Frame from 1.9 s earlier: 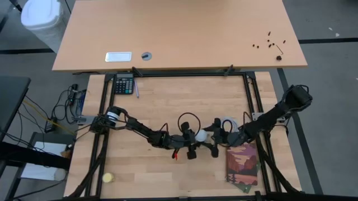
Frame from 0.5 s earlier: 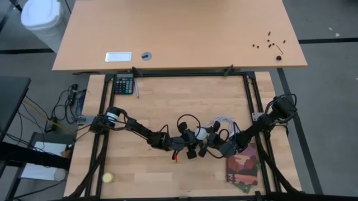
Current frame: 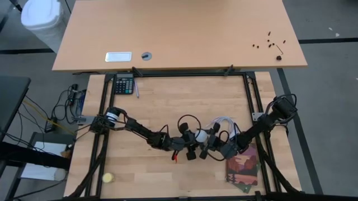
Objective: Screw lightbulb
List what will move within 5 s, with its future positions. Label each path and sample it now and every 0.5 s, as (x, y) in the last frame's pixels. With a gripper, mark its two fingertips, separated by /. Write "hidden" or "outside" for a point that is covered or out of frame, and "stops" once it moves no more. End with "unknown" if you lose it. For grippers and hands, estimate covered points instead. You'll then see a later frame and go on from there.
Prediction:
white light bulb: (201, 136) (200, 146) (203, 151) (202, 149) (202, 145) hidden hidden hidden hidden hidden hidden
round lamp socket base: (197, 143) (198, 151) (201, 156) (200, 155) (199, 150) hidden hidden hidden hidden hidden hidden
robot's left gripper: (200, 135)/(202, 142) (202, 143)/(202, 151) (203, 150)/(202, 157) (202, 150)/(201, 157) (201, 144)/(201, 151) (200, 139)/(201, 146) stops
robot's right gripper: (193, 137)/(197, 129) (191, 148)/(193, 140) (197, 158)/(195, 151) (198, 157)/(195, 147) (200, 153)/(198, 140) (197, 148)/(199, 136) (197, 148)/(200, 137) stops

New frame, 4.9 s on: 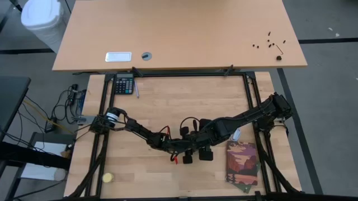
robot's right gripper: (200, 149)/(200, 137) (200, 151)/(199, 138) (197, 151)/(200, 139) (194, 148)/(201, 139) (195, 147)/(204, 139) (197, 146)/(204, 140) (200, 148)/(203, 139) (207, 142)/(201, 136) (212, 148)/(208, 137) (218, 152)/(215, 137) (219, 155)/(220, 141)

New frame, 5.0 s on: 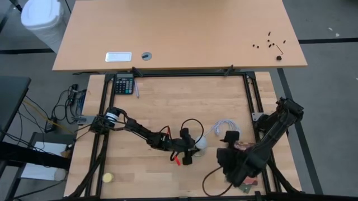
robot's left gripper: (198, 143)/(200, 150) (198, 139)/(200, 147) (198, 136)/(200, 144) (198, 136)/(200, 143) (197, 136)/(200, 143) (199, 140)/(200, 147) (202, 141)/(203, 148) (204, 144)/(204, 153) (204, 141)/(205, 149) (204, 144)/(205, 151) (204, 150)/(204, 157)
robot's right gripper: (219, 155)/(220, 141) (211, 150)/(215, 137) (199, 145)/(204, 133) (195, 140)/(200, 129) (204, 139)/(209, 130) (198, 141)/(202, 133) (195, 146)/(198, 137) (193, 145)/(195, 136) (193, 144)/(194, 136) (194, 152)/(194, 143) (193, 158)/(192, 151)

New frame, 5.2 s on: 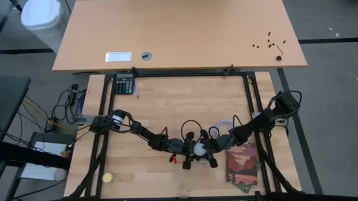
white light bulb: (200, 149) (203, 147) (203, 146) (201, 141) (199, 137) (199, 135) (198, 136) stops
round lamp socket base: (201, 155) (201, 154) (201, 152) (198, 147) (196, 143) stops
robot's left gripper: (204, 149)/(204, 156) (204, 148)/(204, 155) (204, 147)/(204, 154) (202, 140)/(204, 146) (200, 135)/(202, 141) (199, 134)/(202, 140) (199, 133)/(203, 141) (200, 136)/(202, 143) stops
robot's right gripper: (193, 156)/(191, 149) (201, 154)/(199, 141) (204, 154)/(202, 140) (204, 152)/(208, 140) (199, 143)/(207, 133) (199, 142)/(207, 133) (198, 145)/(205, 134) (202, 146)/(209, 134) (199, 146)/(205, 135) (195, 141)/(200, 129) (203, 145)/(208, 133)

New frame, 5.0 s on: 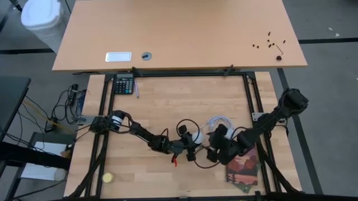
white light bulb: (197, 138) (198, 137) (198, 138) (197, 136) (204, 141) (217, 154) (220, 158) (221, 160) stops
robot's left gripper: (199, 136)/(202, 143) (199, 136)/(202, 143) (199, 136)/(202, 143) (199, 136)/(202, 143) (199, 136)/(202, 143) (199, 136)/(202, 143) (197, 133)/(200, 139) (195, 130)/(200, 139) (199, 141)/(201, 152) (198, 137)/(199, 148) (192, 152)/(189, 162)
robot's right gripper: (203, 145)/(208, 133) (196, 141)/(201, 129) (202, 144)/(207, 132) (196, 141)/(200, 129) (204, 140)/(209, 128) (197, 145)/(202, 133) (202, 137)/(207, 126) (202, 134)/(207, 123) (209, 153)/(210, 139) (216, 155)/(217, 142) (214, 152)/(214, 140)

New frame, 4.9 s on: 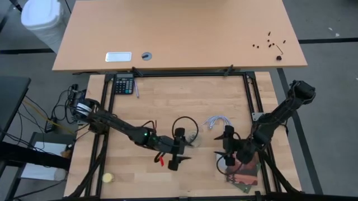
robot's left gripper: (194, 145)/(193, 156) (177, 158)/(175, 164) (168, 157)/(167, 158) (155, 145)/(155, 145) (148, 139)/(148, 139) (143, 138)/(143, 138) (142, 138)/(142, 138) (142, 138)/(142, 139) (142, 138)/(142, 139) (142, 138)/(142, 138) (139, 132)/(139, 132)
robot's right gripper: (214, 152)/(214, 140) (217, 150)/(216, 142) (217, 146)/(217, 140) (217, 143)/(217, 140) (218, 143)/(218, 143) (221, 141)/(221, 141) (221, 142)/(221, 141) (223, 140)/(223, 139) (224, 139)/(224, 139) (225, 139)/(225, 138) (228, 135)/(227, 135)

